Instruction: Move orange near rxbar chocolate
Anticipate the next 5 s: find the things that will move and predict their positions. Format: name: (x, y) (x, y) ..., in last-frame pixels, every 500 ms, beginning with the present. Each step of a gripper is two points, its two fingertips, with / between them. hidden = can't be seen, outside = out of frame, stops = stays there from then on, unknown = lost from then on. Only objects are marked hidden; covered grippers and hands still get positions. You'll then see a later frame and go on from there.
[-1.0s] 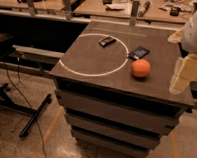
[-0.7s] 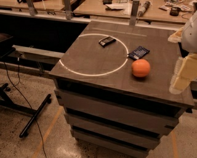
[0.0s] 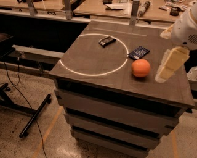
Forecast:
orange: (141, 68) (141, 68) (141, 68) (140, 68) (140, 69) (141, 68) (140, 64) (138, 54) (129, 40) (114, 37) (114, 37)
robot gripper: (159, 81)/(161, 35) (149, 79)/(157, 39) (140, 80)/(151, 44) (135, 77)/(143, 54) (133, 76)/(137, 61) (134, 76)/(138, 61) (134, 71)/(138, 55) (131, 62)/(136, 45) (123, 47)/(129, 31) (108, 43)/(114, 28) (108, 44)/(114, 28)

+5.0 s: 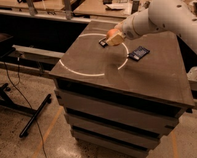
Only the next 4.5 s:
orange: (114, 37) (113, 39) (111, 40) (111, 41) (111, 39) (111, 39) (110, 42) (111, 41) stops
robot gripper: (108, 44)/(114, 28) (107, 45)/(113, 30) (105, 47)/(111, 32) (104, 47)/(111, 33) (105, 46)/(112, 31) (105, 47)/(115, 29) (102, 52)/(120, 23) (107, 48)/(127, 20) (115, 45)/(135, 18) (120, 46)/(140, 19)

